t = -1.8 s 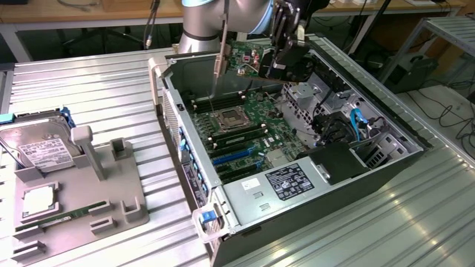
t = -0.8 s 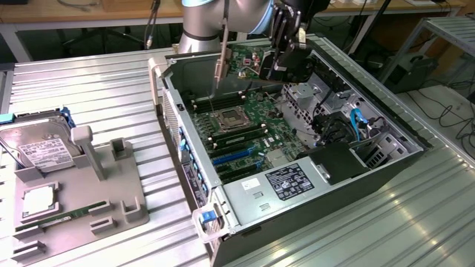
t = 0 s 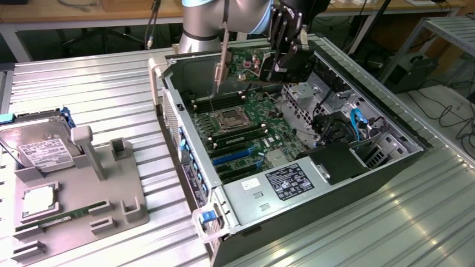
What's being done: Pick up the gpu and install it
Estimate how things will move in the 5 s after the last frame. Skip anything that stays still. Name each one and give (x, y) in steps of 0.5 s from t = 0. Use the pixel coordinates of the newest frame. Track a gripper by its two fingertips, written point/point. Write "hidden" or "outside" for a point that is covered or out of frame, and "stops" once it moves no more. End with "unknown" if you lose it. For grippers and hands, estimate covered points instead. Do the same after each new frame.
green graphics card with black fan: (267, 66) (267, 67) (267, 68) (267, 70) (267, 71) (267, 73) (267, 74) (267, 75) (266, 77) stops
gripper: (271, 73)/(274, 79) (271, 74)/(274, 80) (271, 75)/(273, 81) (272, 76)/(274, 83) (271, 77)/(274, 84) (271, 78)/(274, 85) (271, 79)/(274, 85) (271, 80)/(274, 87) (270, 81)/(274, 88) stops

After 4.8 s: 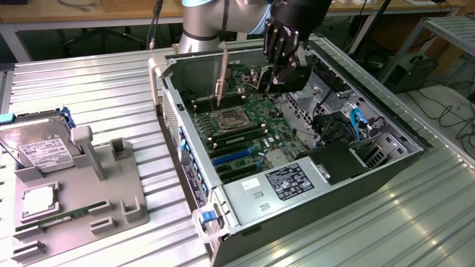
green graphics card with black fan: (266, 79) (265, 80) (264, 82) (263, 84) (263, 86) (262, 87) (262, 89) stops
gripper: (269, 84)/(272, 90) (269, 85)/(272, 92) (268, 87)/(272, 94) (267, 89)/(271, 96) (266, 91)/(270, 98) (265, 92)/(269, 99) (265, 93)/(269, 100) stops

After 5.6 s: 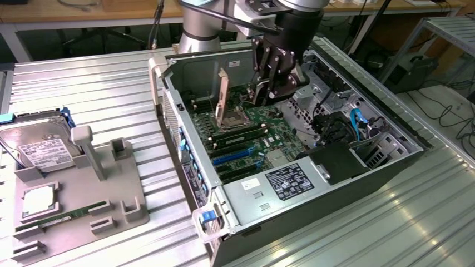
green graphics card with black fan: (261, 93) (261, 94) (260, 95) (258, 98) (257, 100) (256, 102) (254, 104) (253, 106) stops
gripper: (262, 97)/(267, 103) (262, 97)/(267, 104) (262, 98)/(267, 105) (261, 101)/(265, 108) (260, 103)/(265, 109) (259, 105)/(263, 111) (258, 106)/(262, 113) (258, 107)/(262, 114) (257, 109)/(261, 115) stops

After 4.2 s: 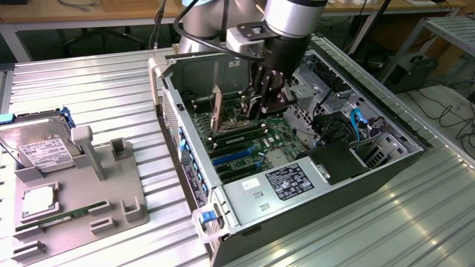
gripper: (257, 110)/(261, 116) (256, 111)/(261, 118) (256, 112)/(260, 118) (256, 113)/(260, 119) (256, 114)/(260, 120) (255, 115)/(259, 121) (254, 116)/(258, 123) stops

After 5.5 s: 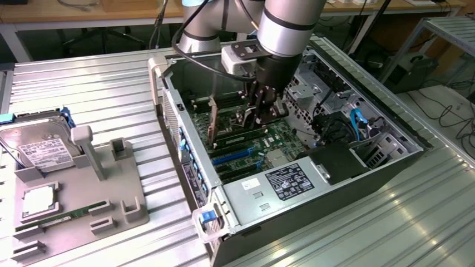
green graphics card with black fan: (248, 116) (248, 118) (247, 119) (247, 121) (246, 123) (246, 123) (245, 124) (245, 125) stops
gripper: (252, 119)/(256, 126) (251, 121)/(255, 127) (251, 122)/(255, 129) (251, 124)/(254, 131) (250, 125)/(254, 132) (250, 126)/(254, 132) stops

